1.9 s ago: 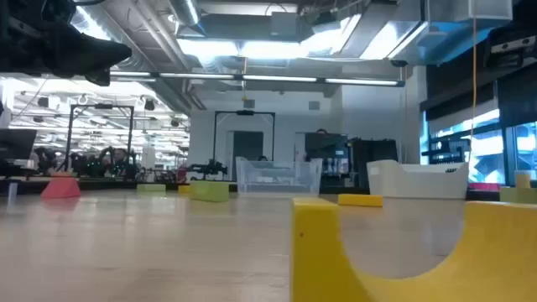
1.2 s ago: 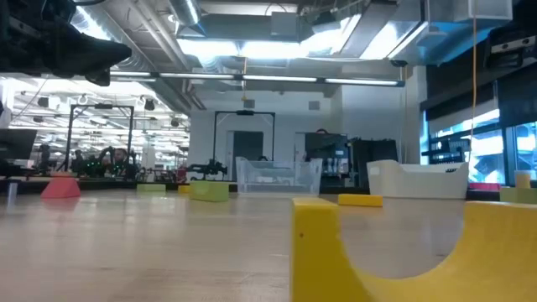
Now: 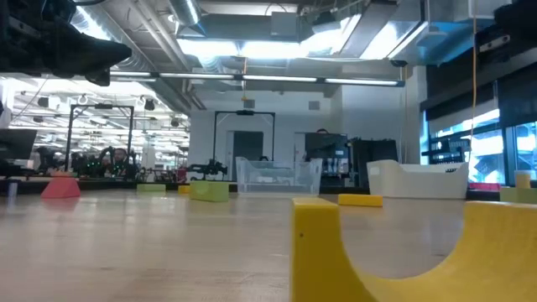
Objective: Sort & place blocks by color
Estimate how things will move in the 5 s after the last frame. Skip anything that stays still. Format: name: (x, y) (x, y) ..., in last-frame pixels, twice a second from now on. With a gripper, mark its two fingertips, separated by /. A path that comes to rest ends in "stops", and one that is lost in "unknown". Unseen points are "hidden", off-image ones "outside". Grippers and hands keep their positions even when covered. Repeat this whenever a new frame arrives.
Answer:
robot's left gripper: (129, 51)/(127, 50) (129, 51)/(127, 50) (129, 51)/(127, 50) (135, 46)/(134, 45) (133, 45)/(132, 44) (141, 32)/(141, 31) stops
robot's right gripper: (502, 11)/(502, 12) (497, 4)/(497, 4) (506, 21)/(503, 28) (473, 60)/(481, 67) (389, 98)/(391, 106) (363, 159)/(357, 161) (359, 184)/(356, 184) (357, 194)/(357, 194) (357, 192)/(358, 194) (360, 203)/(360, 204) (356, 206)/(357, 206)

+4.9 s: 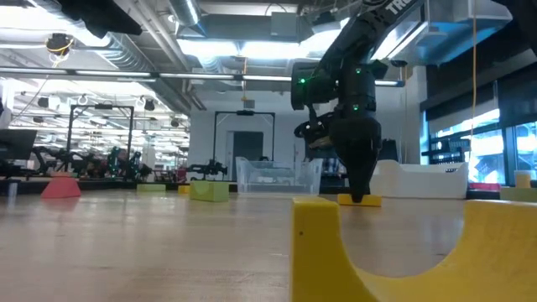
flat yellow block: (359, 200) (339, 176) (318, 151) (298, 126) (301, 157) (300, 180) (298, 190) stops
robot's left gripper: (142, 32)/(141, 30) (142, 32)/(141, 30) (142, 32)/(141, 31) (148, 42)/(149, 41) (165, 67)/(165, 67) (169, 70)/(170, 69) (169, 70)/(170, 70) (168, 71)/(169, 70) (168, 71)/(169, 70) (178, 48)/(178, 47) (180, 32)/(180, 32)
robot's right gripper: (356, 206)/(357, 206) (347, 205)/(349, 203) (330, 179)/(332, 179) (295, 127)/(299, 128) (295, 156)/(300, 157) (296, 177)/(303, 177) (291, 152)/(297, 154) (290, 69)/(295, 79) (322, 14)/(323, 34) outside/(332, 17) outside/(337, 4)

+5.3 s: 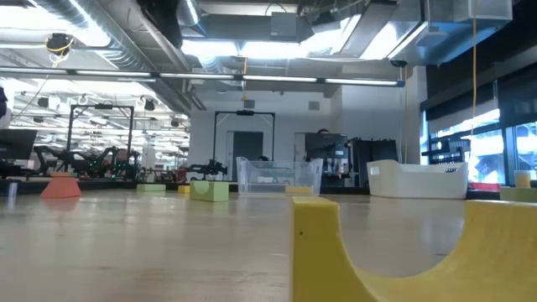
robot's left gripper: (182, 48)/(182, 47) (182, 58)/(183, 54) (186, 57)/(187, 53) (185, 52)/(185, 48) (189, 52)/(188, 48) (198, 48)/(198, 43) (210, 47)/(209, 36) (224, 69)/(218, 43) (230, 104)/(216, 95) (229, 160)/(205, 157) (220, 187)/(196, 189)
robot's right gripper: outside outside (458, 35)/(451, 46) (455, 75)/(453, 83) (454, 77)/(449, 84) (452, 76)/(447, 84) (452, 76)/(447, 84) (452, 76)/(447, 84) (449, 75)/(444, 83) (447, 74)/(439, 82) (445, 74)/(437, 81)

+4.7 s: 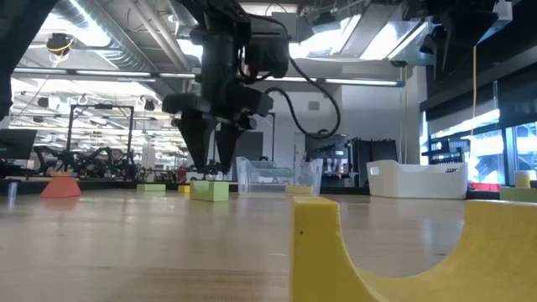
green arch block: (210, 191) (210, 191) (210, 191) (210, 191) (205, 184) (201, 176) (138, 119) (60, 50) (13, 8) hidden hidden
robot's left gripper: (227, 170)/(203, 170) (227, 195)/(205, 200) (225, 198)/(206, 202) (226, 199)/(206, 203) (220, 200)/(208, 203) (208, 190)/(199, 191) (195, 121)/(187, 117) (115, 59)/(102, 45) outside outside outside
robot's right gripper: (447, 74)/(439, 82) (444, 73)/(436, 81) (444, 73)/(436, 81) (435, 70)/(428, 78) (435, 70)/(428, 78) (435, 70)/(428, 78) (413, 59)/(405, 67) (393, 45)/(384, 54) (376, 31)/(368, 40) (364, 19)/(357, 30) (364, 19)/(357, 30)

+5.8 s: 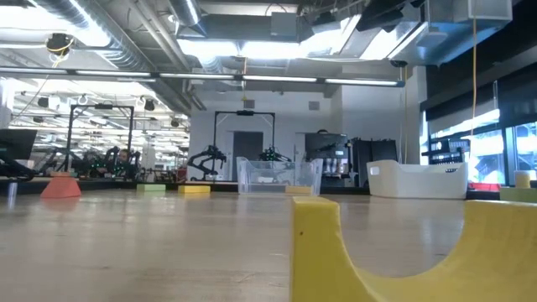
robot's left gripper: outside outside (20, 46)/(41, 37) (57, 82)/(83, 87) (48, 138)/(74, 144) (51, 170)/(76, 175) (48, 175)/(72, 180) (48, 174)/(72, 179) (39, 176)/(63, 182) (26, 190)/(51, 196) (29, 193)/(47, 197)

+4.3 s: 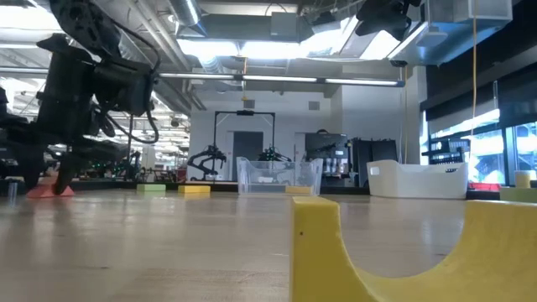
red triangular block: (50, 188) (51, 188) (69, 188) (92, 188) stops
robot's left gripper: (30, 185)/(54, 191) (27, 191)/(51, 197) (60, 195)/(64, 196) (110, 192)/(110, 191) (118, 161)/(122, 161) (103, 162)/(114, 162) (106, 161)/(118, 161) (88, 159)/(101, 161) (86, 158)/(98, 160) (83, 156)/(109, 159) (75, 181)/(105, 181)

